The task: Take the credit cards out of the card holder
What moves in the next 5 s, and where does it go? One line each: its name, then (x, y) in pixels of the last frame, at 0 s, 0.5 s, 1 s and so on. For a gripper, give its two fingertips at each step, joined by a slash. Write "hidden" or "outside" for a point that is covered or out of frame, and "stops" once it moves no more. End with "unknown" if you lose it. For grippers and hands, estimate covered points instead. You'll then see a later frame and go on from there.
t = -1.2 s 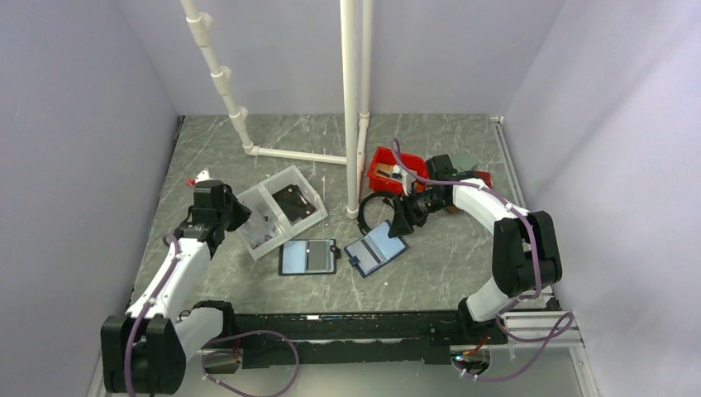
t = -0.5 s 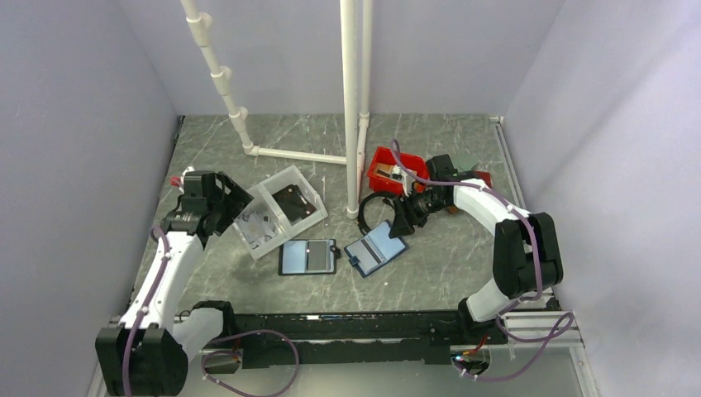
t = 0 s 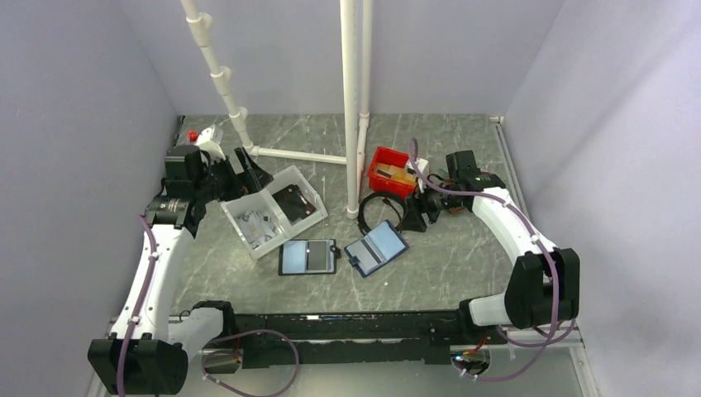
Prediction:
robot's left gripper: (245, 185)/(271, 177) (242, 202)/(269, 199) (240, 201)/(268, 198) (241, 201)/(268, 199) (239, 201)/(267, 198) (234, 200)/(263, 196) stops
robot's right gripper: (399, 227)/(407, 214) (405, 237)/(414, 221) (402, 238)/(412, 225) (394, 243)/(405, 232) (395, 241)/(406, 230) (434, 204)/(455, 189) (452, 164)/(480, 154) stops

